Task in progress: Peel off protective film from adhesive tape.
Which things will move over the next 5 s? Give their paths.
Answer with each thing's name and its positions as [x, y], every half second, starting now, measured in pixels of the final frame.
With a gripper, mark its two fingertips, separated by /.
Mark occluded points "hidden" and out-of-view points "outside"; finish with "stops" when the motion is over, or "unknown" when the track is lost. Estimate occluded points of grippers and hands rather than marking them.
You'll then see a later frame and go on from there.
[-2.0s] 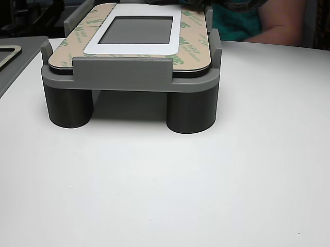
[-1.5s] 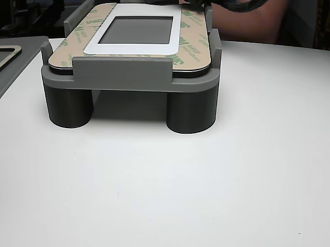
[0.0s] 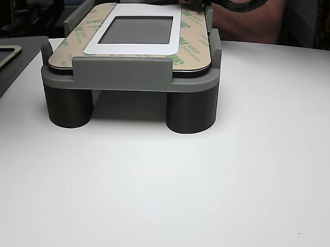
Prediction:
left gripper: outside outside outside outside [132, 6]/[137, 2] [132, 6]/[137, 2] [133, 8]/[137, 3] [133, 9]/[137, 4] [132, 11]/[137, 6] stops

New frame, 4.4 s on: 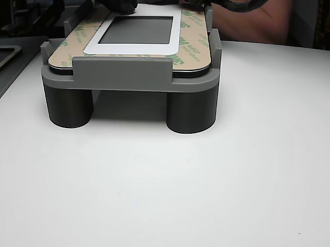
left gripper: [131, 12]/[136, 7] [130, 13]/[136, 7] [130, 13]/[135, 7] [129, 13]/[134, 7] [127, 12]/[132, 6] [125, 12]/[130, 6] [124, 11]/[129, 5] [124, 10]/[129, 4] [124, 9]/[128, 4] [123, 7]/[128, 4] [122, 6]/[127, 3]

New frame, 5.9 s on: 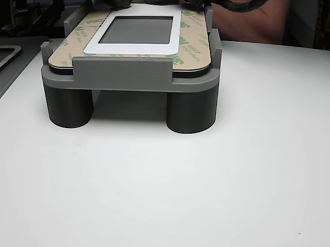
left gripper: [126, 7]/[130, 3] [124, 6]/[128, 2] [122, 5]/[126, 2] [120, 5]/[124, 1] [119, 4]/[123, 1] [119, 5]/[123, 2] [121, 8]/[126, 3] [123, 10]/[128, 5] [125, 11]/[130, 6] outside outside

